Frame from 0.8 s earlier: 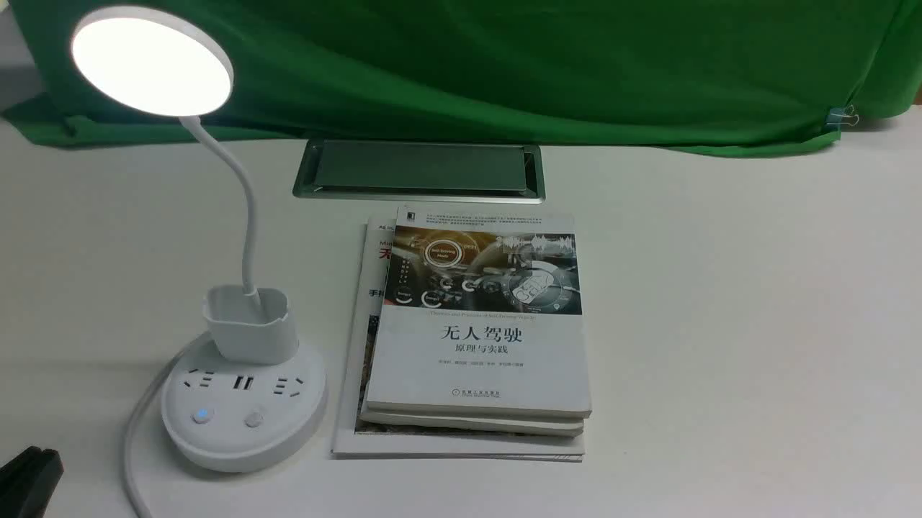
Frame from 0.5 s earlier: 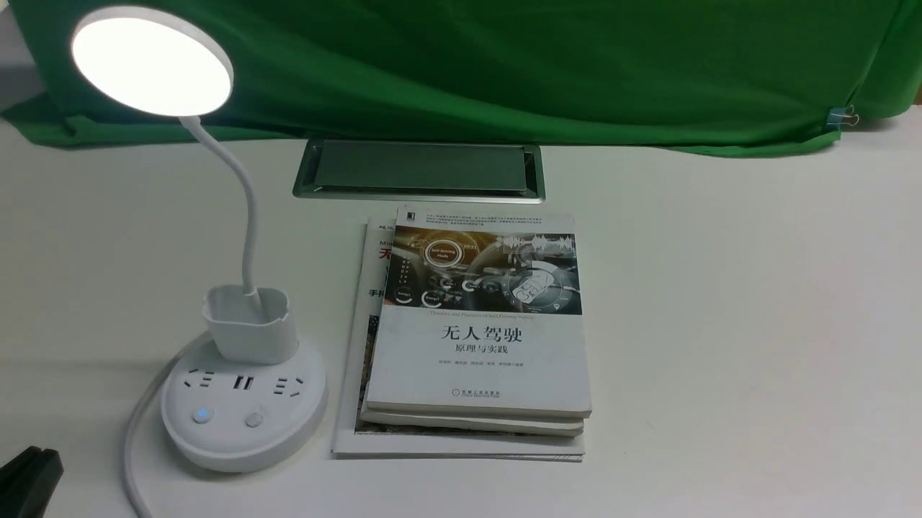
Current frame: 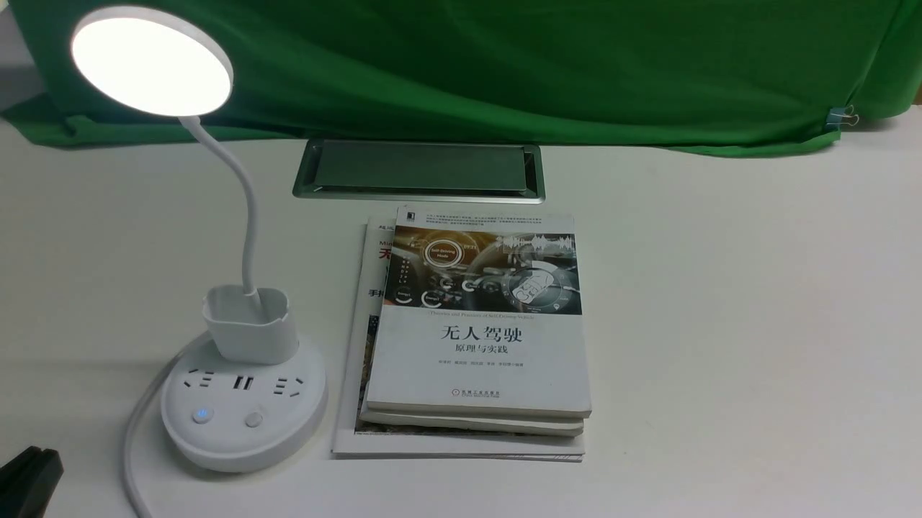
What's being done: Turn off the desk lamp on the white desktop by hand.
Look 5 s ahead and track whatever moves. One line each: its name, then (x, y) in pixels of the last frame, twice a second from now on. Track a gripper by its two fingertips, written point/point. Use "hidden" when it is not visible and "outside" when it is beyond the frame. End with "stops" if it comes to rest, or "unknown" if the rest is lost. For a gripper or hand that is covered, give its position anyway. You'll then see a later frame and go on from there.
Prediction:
robot's left gripper: (30, 464)/(33, 465) (30, 464)/(33, 465) outside outside outside (127, 373)/(130, 373) (221, 426)/(224, 427) (249, 404)/(251, 405) (264, 420)/(266, 420) (260, 396)/(262, 396) (256, 390)/(258, 390)

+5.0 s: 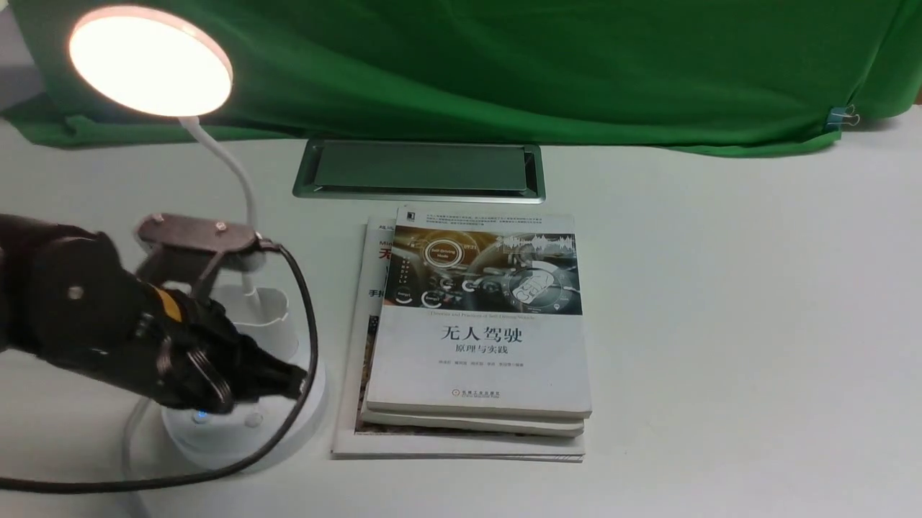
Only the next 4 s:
robot's left gripper: (256, 390)/(258, 390) (266, 412)/(267, 412) (225, 306)/(227, 307) (51, 329)/(54, 330) outside (36, 466)/(40, 467) stops

